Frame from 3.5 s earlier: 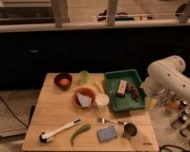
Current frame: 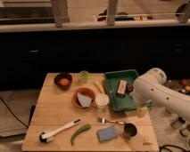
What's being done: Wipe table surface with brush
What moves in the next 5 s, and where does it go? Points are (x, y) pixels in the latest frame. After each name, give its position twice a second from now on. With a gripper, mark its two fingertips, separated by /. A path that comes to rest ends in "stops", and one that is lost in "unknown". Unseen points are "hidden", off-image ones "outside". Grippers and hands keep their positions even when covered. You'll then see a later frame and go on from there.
robot's right gripper: (141, 117)/(133, 96) (141, 118)/(131, 97) (139, 119)/(129, 97) (133, 120)/(120, 98) (120, 121)/(103, 102) (114, 122)/(96, 104) (110, 124)/(92, 107) (107, 124)/(90, 110) (102, 122)/(93, 114) (100, 121)/(93, 116) (99, 121)/(92, 115)

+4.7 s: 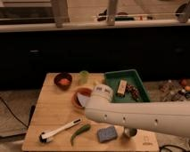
robot's right gripper: (99, 121)/(94, 117) (96, 121)/(85, 112) (87, 121)/(69, 107) (77, 123)/(61, 109) (72, 123)/(57, 109) (69, 127)/(56, 111) (68, 131)/(58, 113) (67, 126)/(61, 117) (67, 120)/(66, 119) (69, 118)/(69, 117) (72, 121)/(69, 115)

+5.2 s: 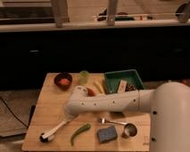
white dish brush: (58, 129) (57, 129) (57, 129) (57, 129) (57, 128) (58, 127) (57, 126) (58, 120) (52, 121) (56, 124) (56, 125)
robot's right gripper: (71, 124)/(64, 114) (69, 129)/(57, 112) (68, 130)/(56, 113) (66, 130)/(54, 114) (62, 126)/(58, 120) (63, 122)/(62, 121) (63, 121)/(62, 120) (64, 118)/(63, 117) (59, 116)/(58, 115) (58, 121)/(57, 120) (66, 119)/(66, 118)

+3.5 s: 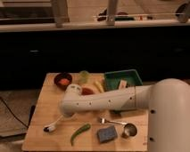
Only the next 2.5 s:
white dish brush: (58, 120) (52, 121) (56, 124) (56, 125) (55, 124) (53, 123)
robot's right gripper: (64, 118)/(63, 117) (59, 116)/(58, 115) (58, 121)/(57, 120) (66, 119)/(66, 118) (65, 115)/(64, 114) (58, 117)/(58, 116)

